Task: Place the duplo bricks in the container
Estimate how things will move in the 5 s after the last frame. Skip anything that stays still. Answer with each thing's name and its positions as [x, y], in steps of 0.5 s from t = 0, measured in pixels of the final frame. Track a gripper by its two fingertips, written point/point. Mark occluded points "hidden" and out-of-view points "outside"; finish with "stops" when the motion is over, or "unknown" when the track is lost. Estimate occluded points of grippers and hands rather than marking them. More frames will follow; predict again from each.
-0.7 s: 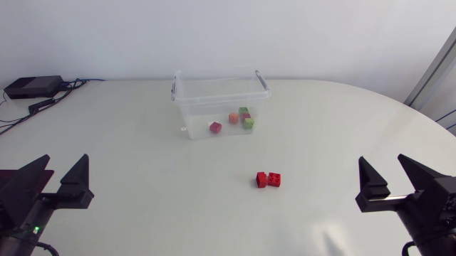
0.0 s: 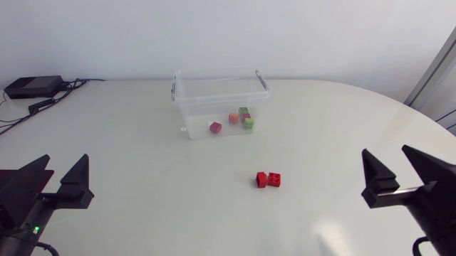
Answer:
red duplo brick: [274, 179] [274, 179] [274, 179] [274, 179] [274, 180] [272, 157] [263, 96] [238, 84] [207, 122] stops
robot's right gripper: [357, 154]/[398, 150] [344, 123]/[382, 120] [298, 173]/[320, 169] [276, 200]/[285, 175] [269, 194]/[276, 172] [275, 176]/[277, 169] [264, 100]/[269, 94] [234, 73]/[244, 65] [248, 94]/[264, 74] [256, 185]/[260, 158] [254, 199]/[254, 174]

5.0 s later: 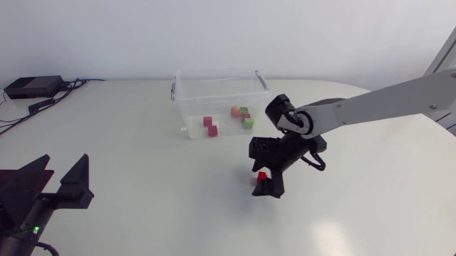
red duplo brick: [261, 180] [261, 180] [263, 179] [267, 178] [249, 80] hidden [217, 122] stops
robot's right gripper: [254, 199]/[254, 174] [260, 186]/[263, 163] [260, 195]/[263, 173] [262, 186]/[264, 177] [245, 84]/[250, 77] [236, 71]/[243, 66] [261, 39]/[290, 25] [341, 74]/[379, 62] [368, 115]/[413, 107] [372, 136]/[417, 133] [361, 153]/[403, 151]

